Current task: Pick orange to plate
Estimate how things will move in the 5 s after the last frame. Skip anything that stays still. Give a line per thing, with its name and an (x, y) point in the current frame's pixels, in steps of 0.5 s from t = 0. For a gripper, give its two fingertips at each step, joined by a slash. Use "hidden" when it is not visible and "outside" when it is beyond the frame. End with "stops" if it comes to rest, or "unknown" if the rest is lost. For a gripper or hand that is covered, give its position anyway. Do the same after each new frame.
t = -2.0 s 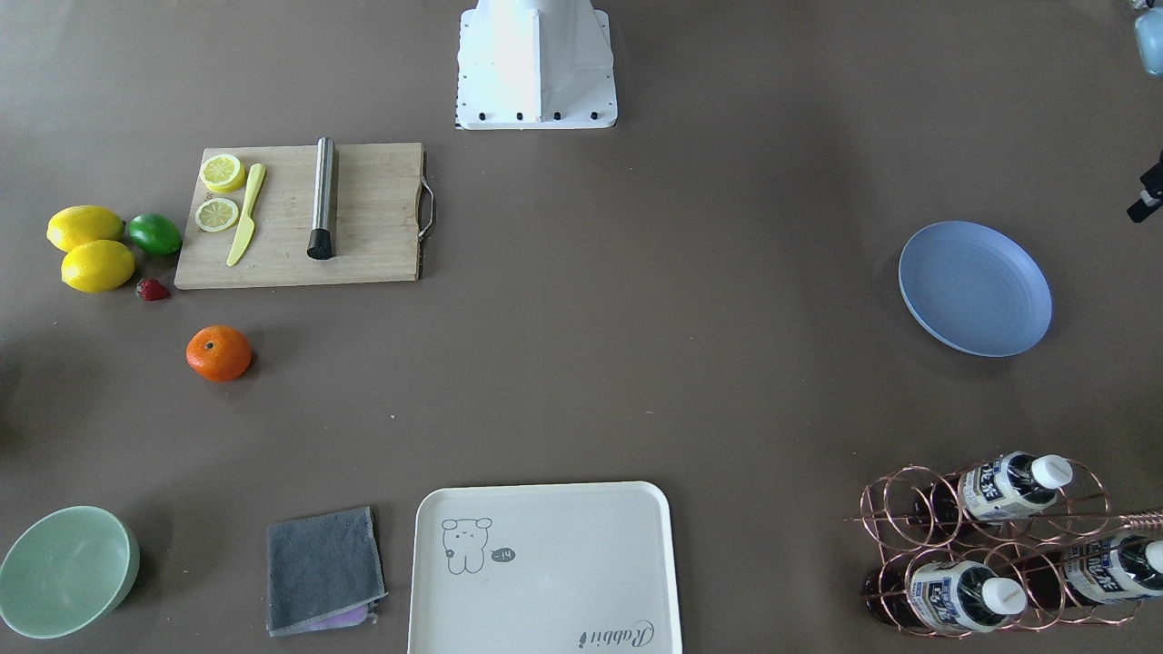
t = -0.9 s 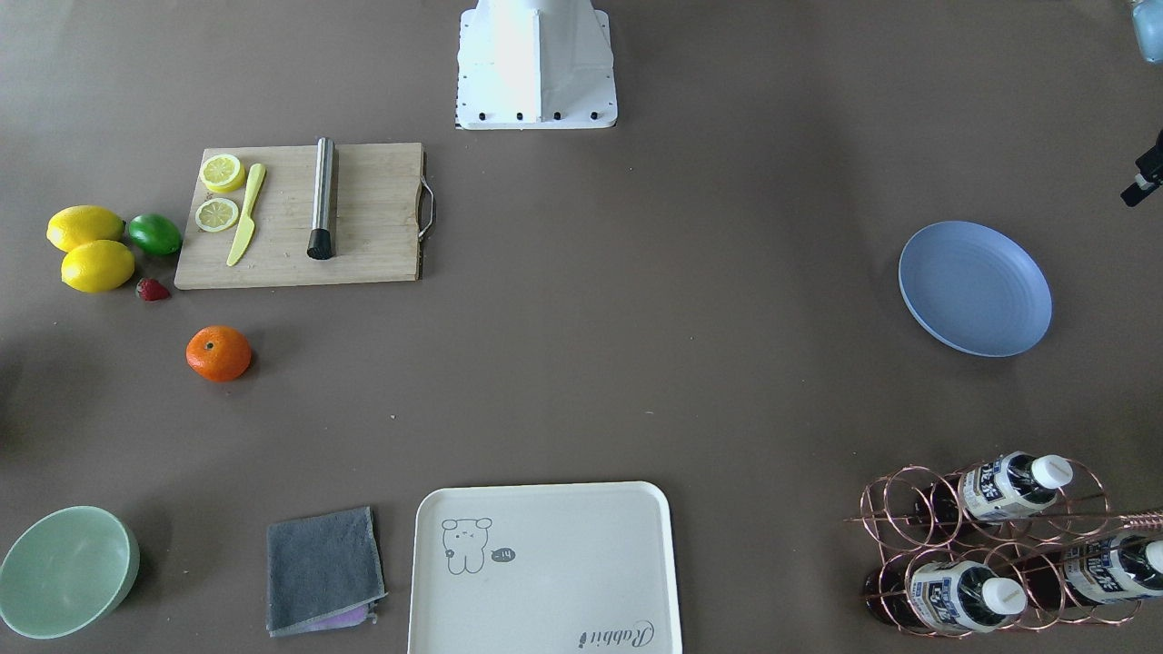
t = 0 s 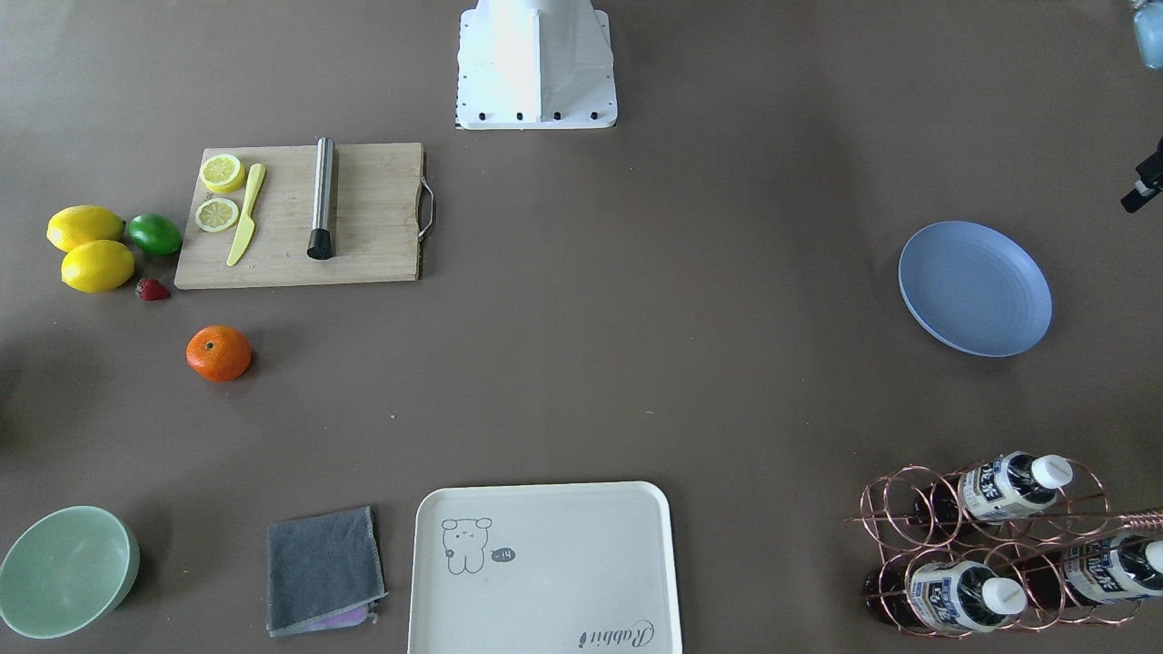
blue plate: (976, 289) (976, 289) (976, 289) (976, 289) (976, 289) (976, 289) (971, 289) (914, 290) (801, 294) (686, 289) (617, 277)
robot's left gripper: outside/(1129, 209) outside/(1126, 212) outside/(1108, 217) (1144, 242)/(1088, 237) (1097, 279)/(1044, 274) (1068, 293)/(1018, 288) (1039, 298)/(1019, 295) (999, 300)/(993, 300) (888, 291)/(886, 291) (756, 278)/(754, 278) (660, 255)/(658, 255)
robot's right gripper: outside outside outside outside outside outside outside outside (23, 272)/outside (143, 305)/(71, 322) (209, 332)/(138, 350)

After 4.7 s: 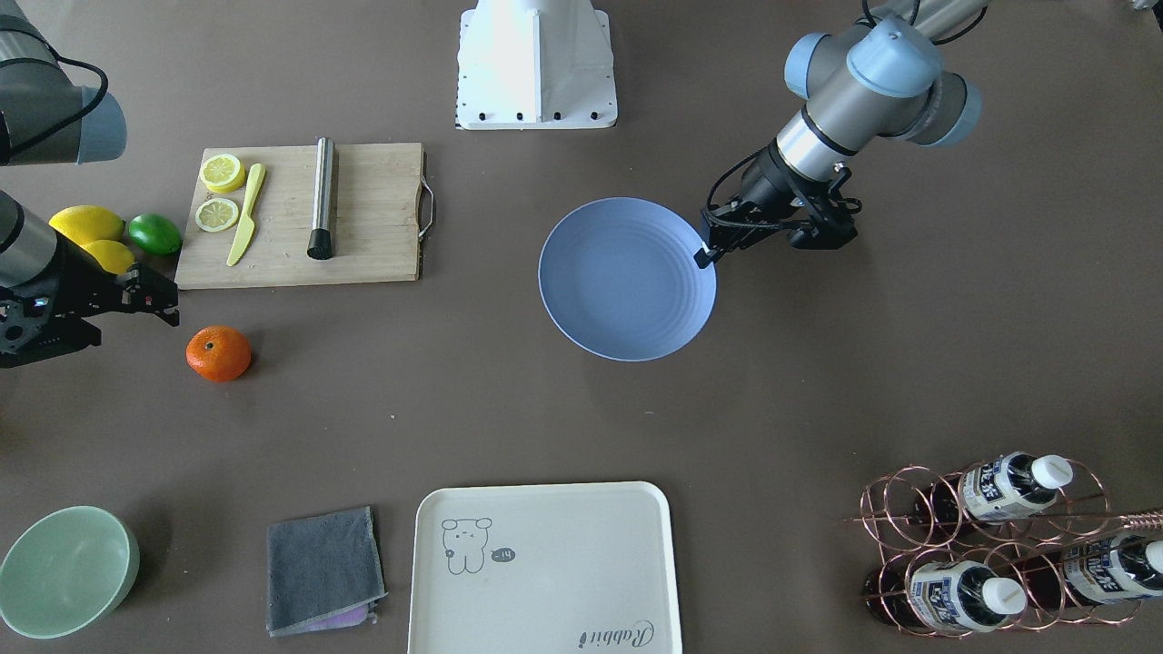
blue plate: (627, 280) (608, 273) (589, 267) (571, 261) (563, 259) (555, 256) stops
orange: (220, 352) (219, 353) (217, 354) (217, 354) (225, 354) (234, 354) (273, 338) (408, 273) (490, 249) (536, 245) (541, 246)
robot's left gripper: (701, 265)/(699, 265) (649, 252)/(647, 252) (643, 249)/(641, 249) (642, 248)/(640, 248) (624, 242)/(621, 242) (626, 241)/(610, 241) (694, 257)/(644, 258) (837, 285)/(784, 283) (928, 303)/(872, 299) (957, 305)/(900, 302) (963, 306)/(906, 303)
robot's right gripper: (178, 321)/(106, 339) (230, 336)/(161, 353) (244, 353)/(177, 369) (254, 352)/(188, 365) (256, 350)/(190, 364) (253, 352)/(198, 363) (292, 347)/(238, 360) (439, 275)/(385, 283) (537, 234)/(486, 240) (562, 250)/(513, 253) (568, 257)/(520, 260)

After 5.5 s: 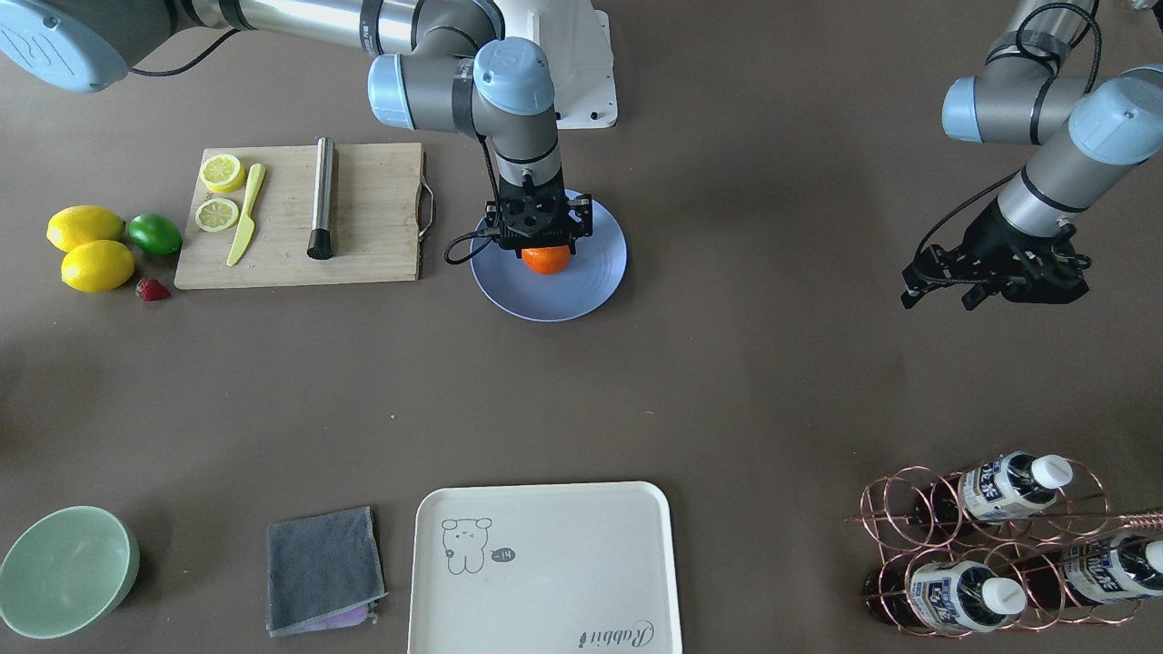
robot's left gripper: (963, 306)/(906, 304) (963, 305)/(906, 303) (987, 297)/(932, 295) (1118, 290)/(1056, 286) outside/(1154, 269) outside/(1161, 268) outside/(1161, 260) outside outside outside outside
robot's right gripper: (571, 253)/(524, 256) (580, 243)/(522, 247) (505, 256)/(442, 261) (271, 282)/(200, 297) outside outside outside outside outside stops

